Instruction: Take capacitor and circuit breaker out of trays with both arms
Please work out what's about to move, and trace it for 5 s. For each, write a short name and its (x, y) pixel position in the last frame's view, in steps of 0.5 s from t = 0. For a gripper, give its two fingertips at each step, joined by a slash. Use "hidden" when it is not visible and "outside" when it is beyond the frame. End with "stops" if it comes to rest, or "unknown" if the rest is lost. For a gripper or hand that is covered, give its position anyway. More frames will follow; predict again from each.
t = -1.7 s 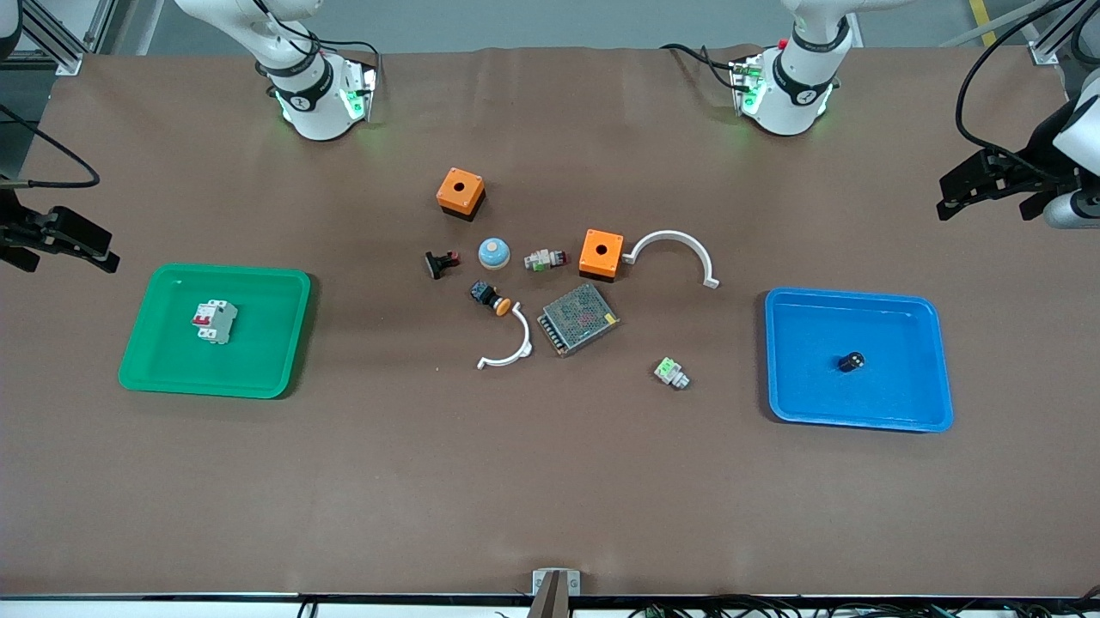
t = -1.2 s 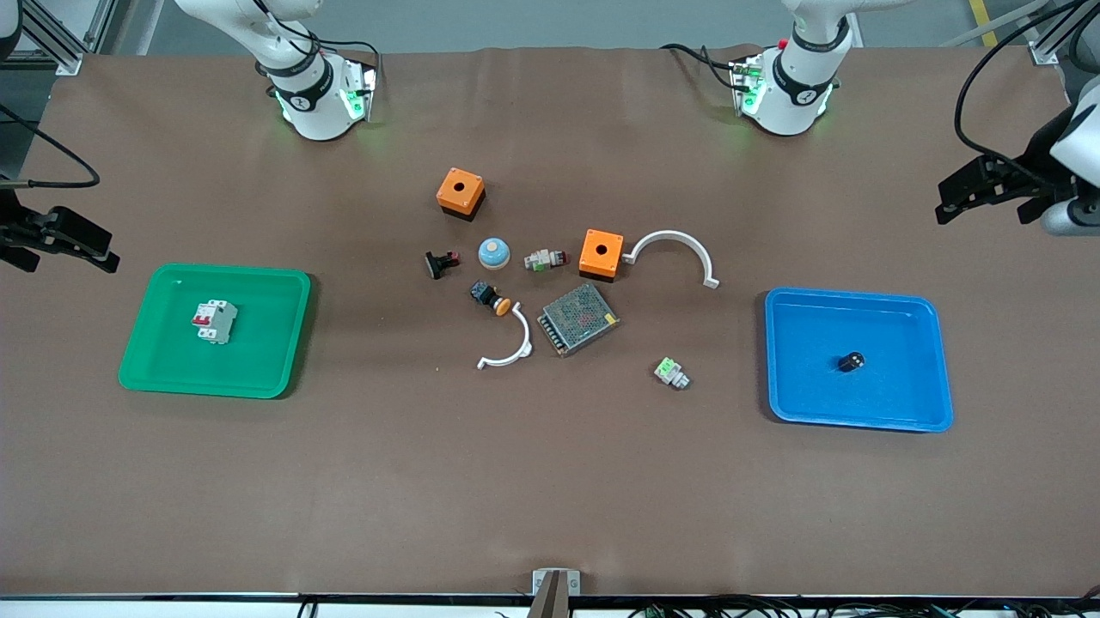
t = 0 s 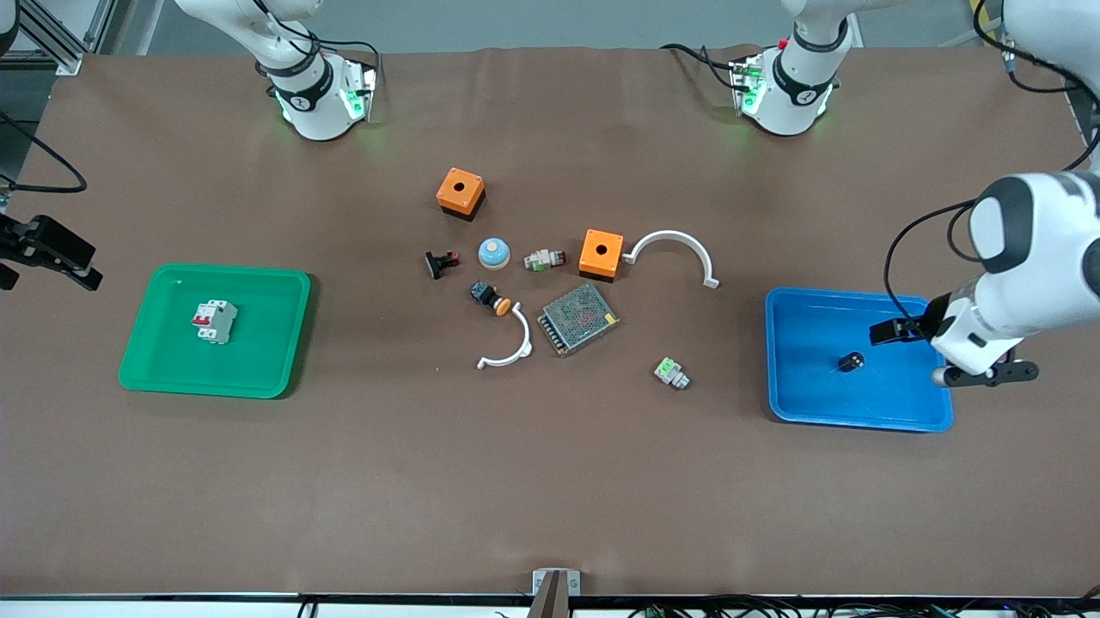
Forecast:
white and red circuit breaker: (215, 321) (215, 321) (215, 321) (215, 321) (215, 321) (215, 321) (215, 321) (218, 321) (256, 327) (344, 333) (424, 328)
small black capacitor: (851, 362) (851, 362) (851, 362) (851, 362) (851, 362) (853, 364) (838, 361) (778, 343) (716, 321) (678, 309) (667, 307)
robot's left gripper: (873, 342)/(924, 337) (860, 354)/(907, 350) (848, 362)/(890, 358) (838, 362)/(874, 359) (843, 362)/(866, 360) (851, 369)/(867, 368) (829, 366)/(846, 366) (776, 347)/(793, 347) (715, 323)/(732, 321) (676, 311)/(692, 307) (670, 310)/(685, 306)
robot's right gripper: (18, 284)/(95, 285) (57, 289)/(125, 289) (123, 308)/(176, 306) (149, 307)/(196, 308) (168, 317)/(213, 319) (180, 320)/(222, 321) (194, 319)/(224, 320) (205, 320)/(223, 321) (225, 326)/(245, 325) (341, 331)/(361, 332) (417, 320)/(436, 322)

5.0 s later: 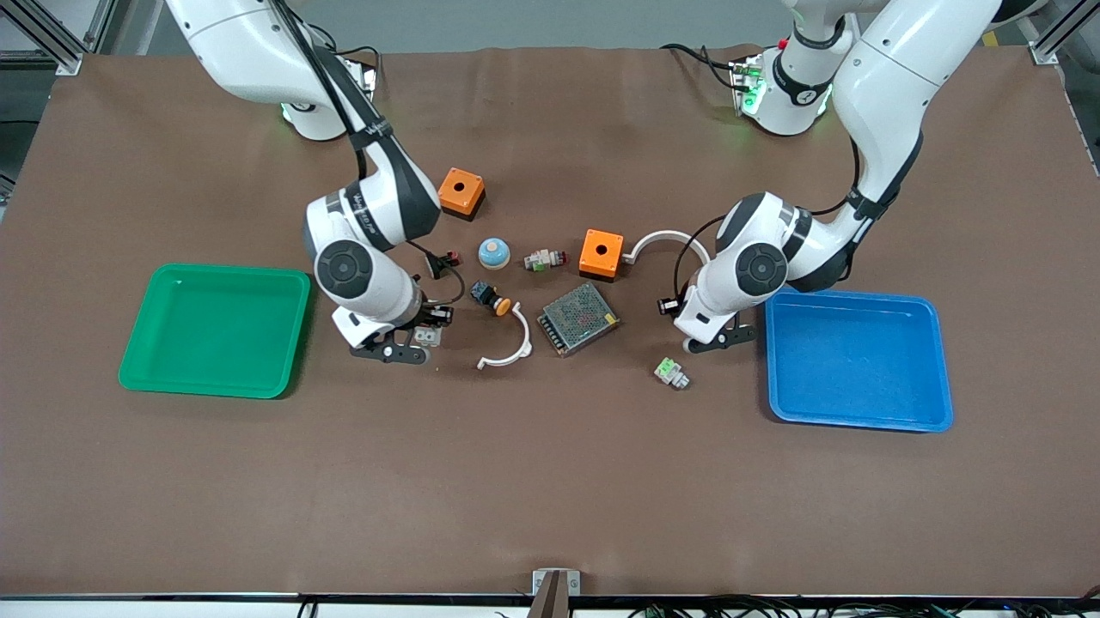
white and red circuit breaker: (426, 328) (454, 334) (460, 334) stops
robot's left gripper: (670, 310)/(685, 306) (665, 329)/(706, 319) (753, 373)/(799, 352) (897, 375)/(951, 356) (946, 314)/(1011, 298) (956, 242)/(1032, 230) (948, 187)/(1023, 180) (928, 175)/(1001, 170) (927, 176)/(999, 171) stops
robot's right gripper: (418, 320)/(437, 322) (444, 328)/(463, 332) (452, 329)/(470, 333) (454, 328)/(477, 333) (423, 296)/(470, 306) (300, 206)/(357, 211) (166, 206)/(221, 205) (113, 205)/(175, 203) (93, 236)/(159, 236) (96, 254)/(161, 254) (97, 249)/(162, 249)

